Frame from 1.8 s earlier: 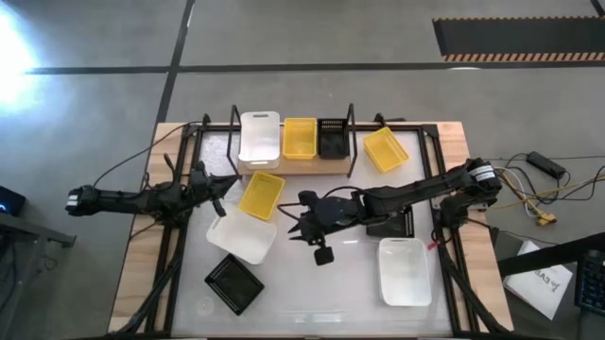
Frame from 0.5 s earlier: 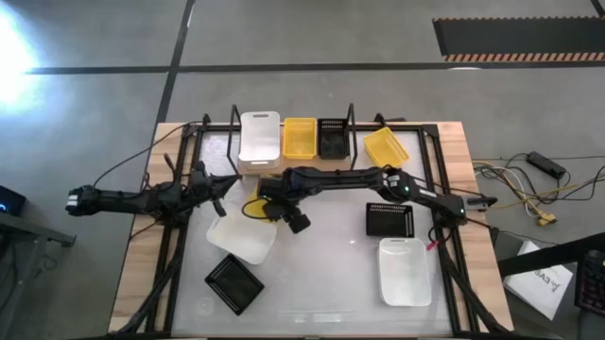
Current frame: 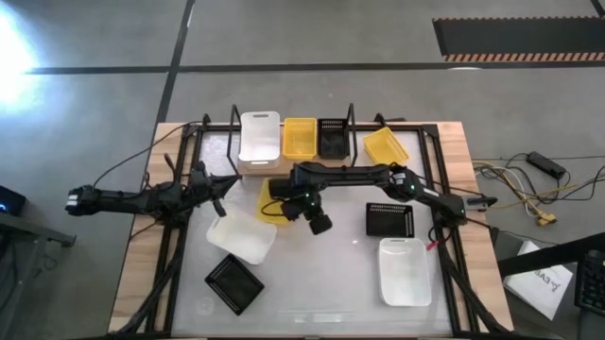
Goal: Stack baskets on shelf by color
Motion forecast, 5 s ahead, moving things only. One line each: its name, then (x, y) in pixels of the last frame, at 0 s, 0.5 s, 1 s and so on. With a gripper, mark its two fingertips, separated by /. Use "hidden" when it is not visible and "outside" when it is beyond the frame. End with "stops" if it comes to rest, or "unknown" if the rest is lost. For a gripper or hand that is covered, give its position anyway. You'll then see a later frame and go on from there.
yellow basket: (274, 201) (273, 201) (273, 201) (277, 198) (285, 157) (296, 132) (299, 132) (299, 137) (299, 141) stops
robot's right gripper: (312, 217)/(311, 215) (279, 221)/(279, 218) (281, 224)/(280, 216) (292, 220)/(292, 219) (302, 184)/(302, 184) (307, 143)/(307, 143) (311, 150)/(311, 150) (310, 154)/(310, 154) (310, 154)/(310, 150) (304, 163)/(304, 154) (303, 165)/(303, 159)

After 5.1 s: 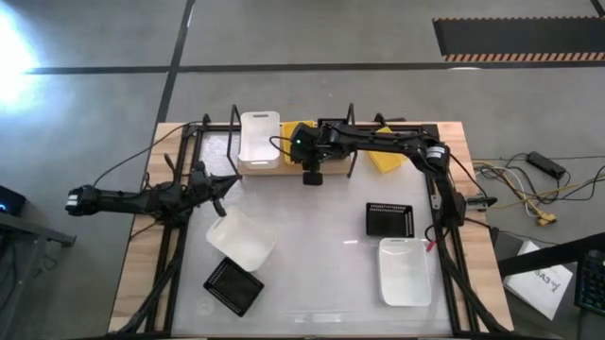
robot's right gripper: (302, 163)/(302, 158) (306, 153)/(306, 152) (304, 157)/(304, 156) (310, 150)/(311, 141) (327, 153)/(330, 142) (328, 154)/(330, 146) (324, 160)/(324, 160) (325, 158)/(325, 158) (323, 155)/(323, 150) (306, 159)/(306, 151) (302, 163)/(302, 158)

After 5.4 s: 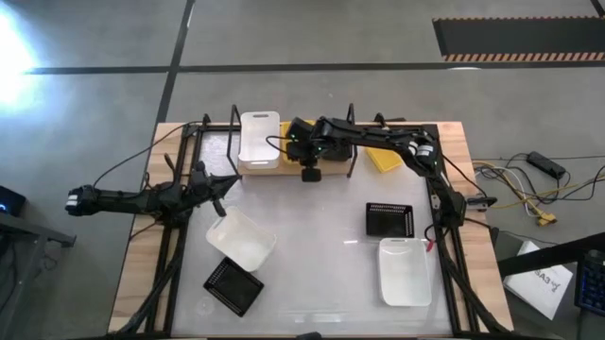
white basket: (241, 239) (241, 239) (241, 239) (241, 239) (241, 239) (241, 239) (241, 239) (241, 239) (241, 239) (246, 238) (261, 235)
robot's left gripper: (237, 177)/(237, 178) (237, 177)/(237, 177) (237, 177)/(237, 177) (237, 177)/(237, 178) (237, 177)/(237, 177) (237, 177)/(237, 177) (238, 174)/(238, 174) (269, 201)/(269, 201) (270, 248)/(275, 256) (266, 257)/(275, 266) (266, 264)/(266, 264)
robot's right gripper: (300, 160)/(300, 160) (300, 162)/(301, 157) (300, 160)/(300, 152) (316, 200)/(316, 195) (278, 232)/(277, 228) (313, 223)/(313, 221) (332, 229)/(332, 227) (325, 232)/(325, 230) (321, 236)/(321, 235) (321, 239)/(321, 237) (323, 246)/(323, 245)

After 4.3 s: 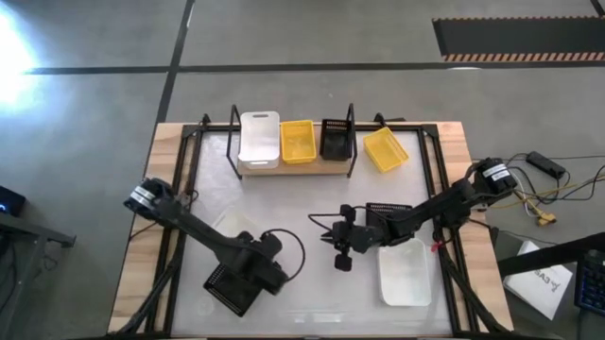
white basket: (241, 239) (256, 236) (267, 217) (262, 144) (260, 134) (260, 126) (268, 132) (278, 182) (281, 238) (280, 247) (280, 247)
robot's left gripper: (267, 256)/(276, 265) (266, 260)/(269, 263) (267, 254)/(267, 254) (258, 175)/(258, 175) (258, 157)/(258, 157) (260, 159)/(260, 159) (265, 153)/(265, 153) (265, 206)/(265, 206) (266, 269)/(266, 269) (260, 265)/(257, 275) (272, 217)/(279, 228)
robot's right gripper: (321, 238)/(321, 237) (322, 243)/(322, 241) (324, 252)/(324, 250) (323, 255)/(323, 253) (321, 259)/(321, 257) (321, 259)/(321, 257) (321, 259)/(321, 257) (327, 270)/(327, 268) (337, 281)/(337, 279) stops

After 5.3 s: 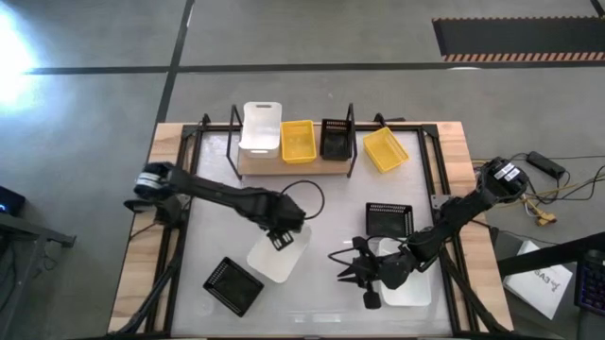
white basket: (280, 247) (270, 249) (283, 232) (286, 228) (286, 228) (286, 227) (285, 224) (281, 209) (273, 162) (267, 128) (265, 127)
robot's left gripper: (274, 216)/(280, 226) (292, 220)/(292, 220) (315, 228)/(315, 228) (320, 217)/(318, 229) (305, 250)/(309, 260) (306, 240)/(312, 253) (299, 249)/(300, 253) (278, 246)/(278, 246) (273, 188)/(273, 188) (259, 138)/(259, 138) (262, 138)/(262, 138)

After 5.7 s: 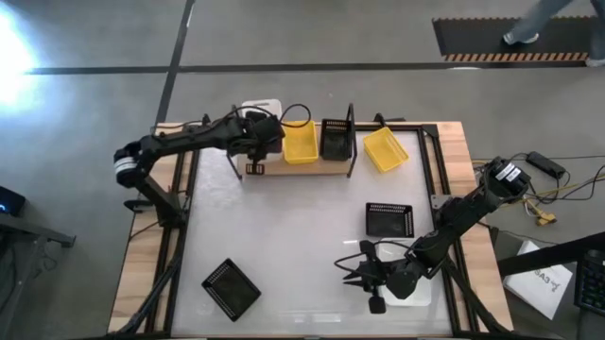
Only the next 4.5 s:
black basket: (231, 290) (231, 290) (231, 290) (231, 290) (231, 290) (231, 290) (230, 289) (235, 282) (266, 252) (315, 213)
robot's left gripper: (264, 140)/(264, 145) (262, 139)/(266, 147) (286, 199)/(288, 206) (286, 228)/(287, 235) (285, 243)/(286, 250) (242, 298)/(245, 305) (247, 310)/(256, 322) (245, 292)/(251, 300) (288, 276)/(288, 276) (327, 231)/(327, 231)
robot's right gripper: (344, 283)/(343, 281) (343, 281)/(342, 279) (371, 254)/(371, 252) (413, 301)/(413, 299) (394, 293)/(395, 291) (363, 264)/(364, 262) (353, 261)/(354, 259) (351, 266)/(352, 264) (355, 272)/(355, 271) (356, 271)/(356, 269)

